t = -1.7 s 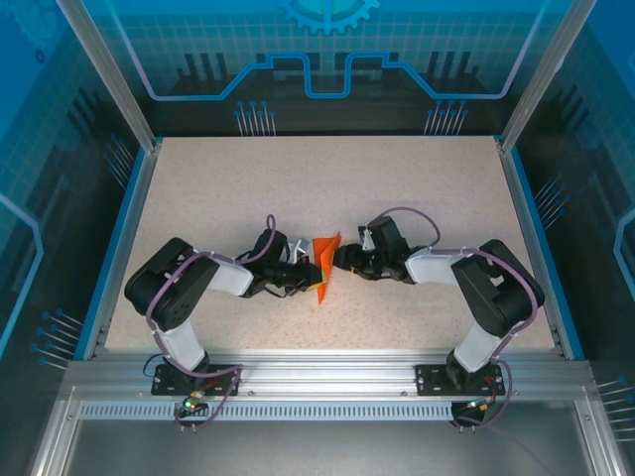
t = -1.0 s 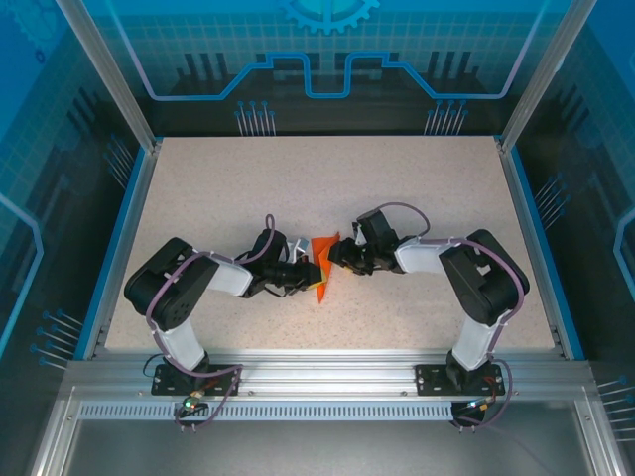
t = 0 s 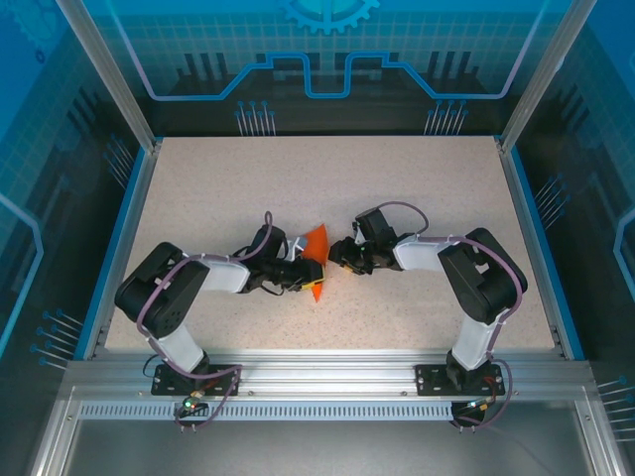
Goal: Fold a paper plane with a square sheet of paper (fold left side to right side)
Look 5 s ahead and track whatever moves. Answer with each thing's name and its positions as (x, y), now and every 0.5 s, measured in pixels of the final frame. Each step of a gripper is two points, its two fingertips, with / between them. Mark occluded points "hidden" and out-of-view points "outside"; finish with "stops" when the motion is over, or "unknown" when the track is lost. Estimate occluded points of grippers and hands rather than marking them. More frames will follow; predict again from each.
orange folded paper plane: (316, 258) (317, 257) (317, 257) (317, 258) (317, 259) (325, 260) (331, 262) stops
robot's left gripper: (319, 281)/(326, 277) (316, 279)/(334, 279) (313, 279)/(333, 285) (314, 276)/(326, 281) (317, 280)/(321, 281) (322, 282)/(323, 283) (332, 287)/(334, 287) (333, 283)/(334, 283) stops
robot's right gripper: (330, 259)/(340, 265) (330, 259)/(340, 265) (330, 259)/(340, 264) (330, 259)/(340, 264) (330, 259)/(340, 264) (344, 261)/(354, 266) (345, 264)/(356, 269) (344, 259)/(354, 265) (337, 255)/(346, 260) stops

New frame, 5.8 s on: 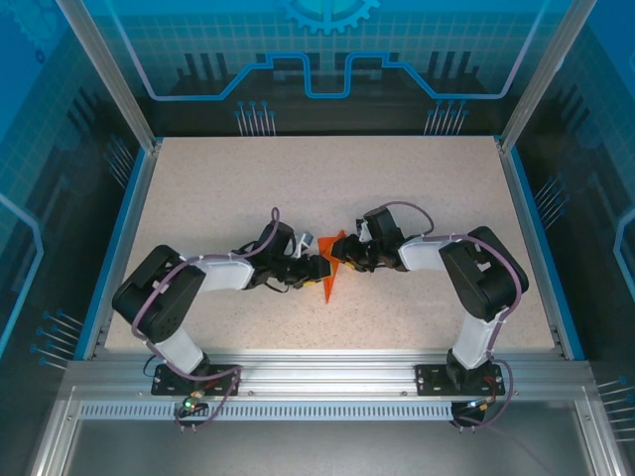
robot's left gripper: (320, 279)/(332, 273) (313, 267)/(324, 260) (322, 262)/(327, 259) (325, 260)/(326, 260) (325, 260)/(325, 260) (324, 261)/(325, 261) (324, 261)/(325, 261) (325, 261)/(325, 261) (324, 261)/(324, 261) (324, 258)/(324, 258) (325, 256)/(325, 255)
robot's right gripper: (332, 255)/(341, 261) (332, 255)/(341, 261) (332, 255)/(341, 261) (332, 255)/(341, 261) (332, 255)/(342, 261) (332, 233)/(344, 240) (332, 238)/(344, 245) stops

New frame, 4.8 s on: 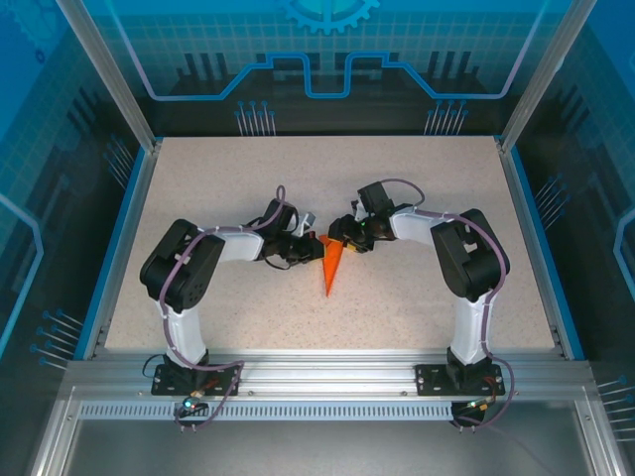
robot's left gripper: (325, 256)/(325, 255) (325, 257)/(325, 257) (324, 260)/(325, 260) (324, 260)/(325, 260) (324, 260)/(325, 260) (324, 260)/(324, 260) (324, 261)/(325, 260) (316, 259)/(324, 256) (332, 269)/(338, 267) (333, 277)/(338, 275) (331, 283)/(337, 281)
robot's right gripper: (330, 238)/(343, 245) (330, 239)/(343, 245) (330, 238)/(343, 245) (332, 234)/(345, 241) (337, 239)/(337, 239) (338, 247)/(338, 247) stops

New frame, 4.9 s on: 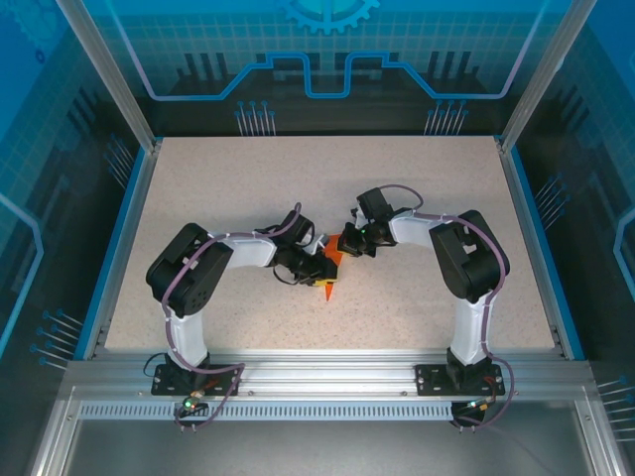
robot's right gripper: (339, 251)/(339, 251) (339, 249)/(339, 249) (337, 254)/(337, 254) (334, 262)/(334, 262) (334, 261)/(334, 261) (336, 254)/(336, 254) (337, 247)/(337, 247) (344, 234)/(344, 234) (354, 220)/(354, 220) (342, 229)/(342, 229) (330, 255)/(330, 255)

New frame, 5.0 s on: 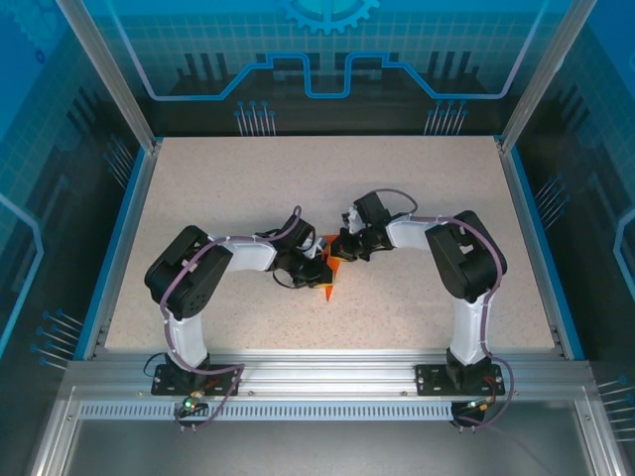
robot's left gripper: (332, 284)/(332, 284) (333, 279)/(334, 279) (333, 290)/(334, 290) (331, 295)/(332, 294) (329, 296)/(330, 296) (328, 297)/(329, 297) (327, 299)/(328, 298) (326, 301)/(328, 301) (329, 297)/(332, 296) (327, 302)/(329, 301) (327, 302)/(329, 302)

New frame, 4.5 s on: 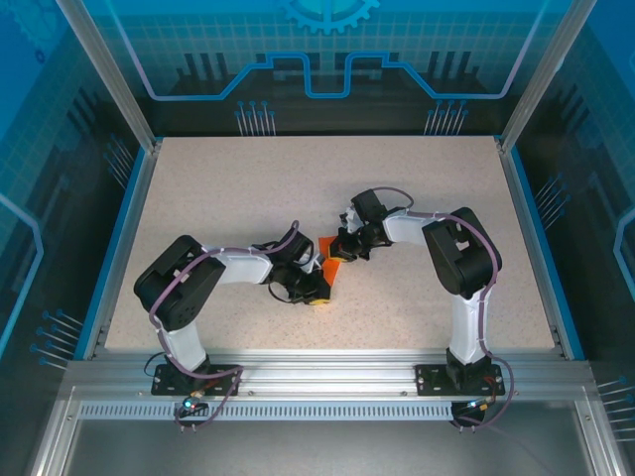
orange folded paper plane: (329, 261) (329, 261) (330, 260) (331, 260) (331, 260) (328, 254) (321, 246) (326, 262) (343, 266) stops
robot's left gripper: (327, 302)/(329, 301) (327, 302)/(329, 302) (322, 297)/(327, 296) (285, 257)/(305, 251) (267, 252)/(291, 244) (261, 252)/(287, 245) (252, 249)/(280, 242) (248, 248)/(278, 241) (249, 250)/(279, 243) (250, 246)/(281, 238) (248, 233)/(280, 227)
robot's right gripper: (331, 258)/(331, 258) (331, 258)/(331, 258) (331, 257)/(331, 257) (337, 240)/(350, 242) (323, 261)/(342, 260) (339, 263)/(339, 263) (325, 245)/(325, 245) (333, 267)/(333, 267) (354, 273)/(355, 274) (356, 262)/(365, 264) (347, 260)/(373, 259)

